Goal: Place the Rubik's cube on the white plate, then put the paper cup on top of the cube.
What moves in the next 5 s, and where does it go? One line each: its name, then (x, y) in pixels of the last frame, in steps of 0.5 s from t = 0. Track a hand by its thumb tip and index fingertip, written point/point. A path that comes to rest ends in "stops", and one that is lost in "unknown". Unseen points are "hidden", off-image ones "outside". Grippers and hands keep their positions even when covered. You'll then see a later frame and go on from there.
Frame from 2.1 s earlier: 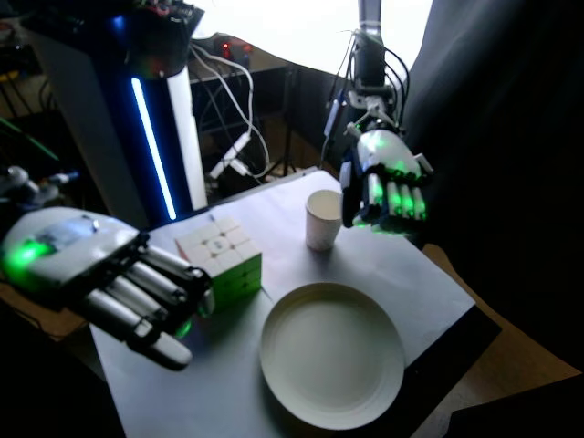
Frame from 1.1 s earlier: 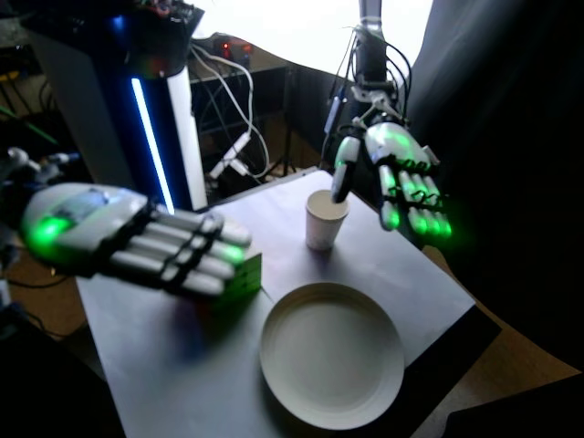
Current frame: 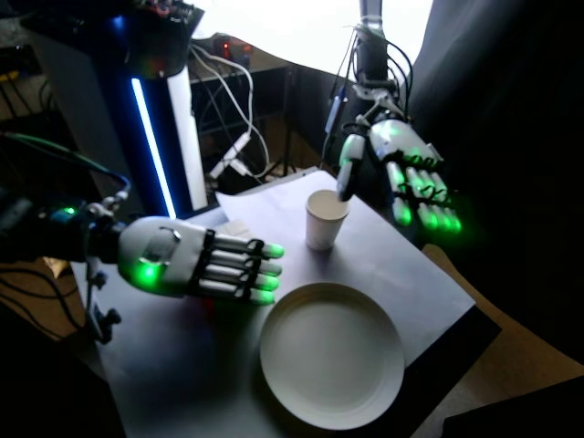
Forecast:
Rubik's cube: (225, 266) (225, 258) (225, 251) (278, 272) (316, 311) (326, 344) (325, 345) (322, 338) stops
left robot hand: (210, 240)/(282, 251) (210, 232)/(278, 240) (210, 224)/(275, 229) (262, 234)/(335, 242) (297, 271)/(383, 310) (313, 297)/(392, 360) (300, 277)/(382, 318) (267, 229)/(352, 236) (192, 256)/(259, 283) (171, 269)/(226, 294) (172, 266)/(226, 291)
right robot hand: (343, 200)/(403, 224) (344, 201)/(402, 225) (344, 203)/(401, 226) (347, 203)/(405, 226) (348, 206)/(405, 231) (349, 205)/(405, 228) (349, 202)/(408, 225) (350, 199)/(413, 219) (334, 183)/(396, 207) (312, 162)/(369, 178) (307, 166)/(352, 182)

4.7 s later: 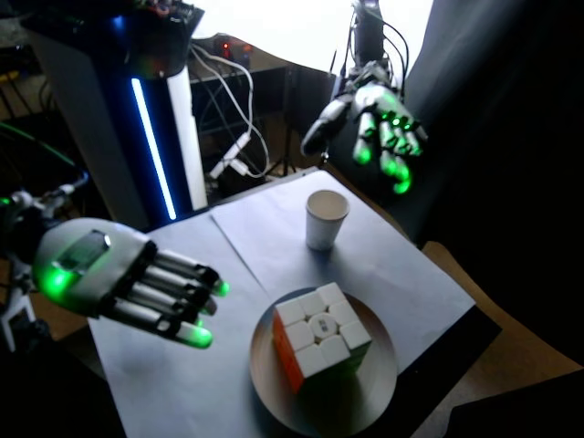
white paper cup: (326, 220) (327, 221) (328, 221) (332, 219) (338, 214) (344, 210) (350, 214) (361, 225) (357, 250) (349, 278) (345, 289)
right robot hand: (306, 154)/(361, 163) (308, 174)/(346, 195) (311, 195)/(331, 226) (315, 201)/(328, 230) (320, 198)/(334, 216) (325, 195)/(339, 202) (328, 199)/(346, 195) (333, 209)/(350, 209) (328, 230)/(342, 240) (321, 255)/(337, 273) (318, 267)/(333, 301)

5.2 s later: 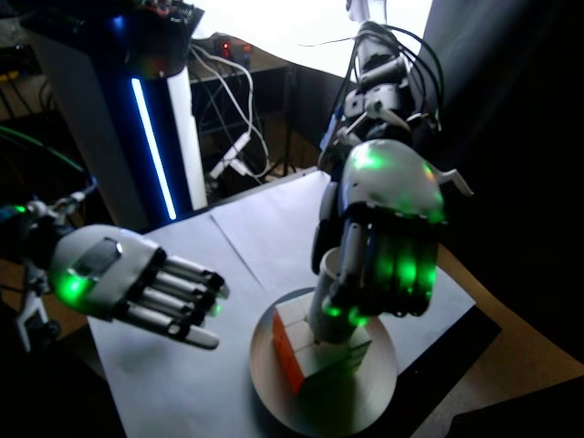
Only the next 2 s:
left robot hand: (175, 272)/(226, 296) (174, 272)/(226, 296) (173, 272)/(224, 297) (170, 254)/(222, 282) (167, 236)/(221, 267)
right robot hand: (317, 271)/(331, 312) (315, 274)/(336, 338) (300, 266)/(337, 345) (313, 232)/(368, 288) (327, 199)/(400, 231)

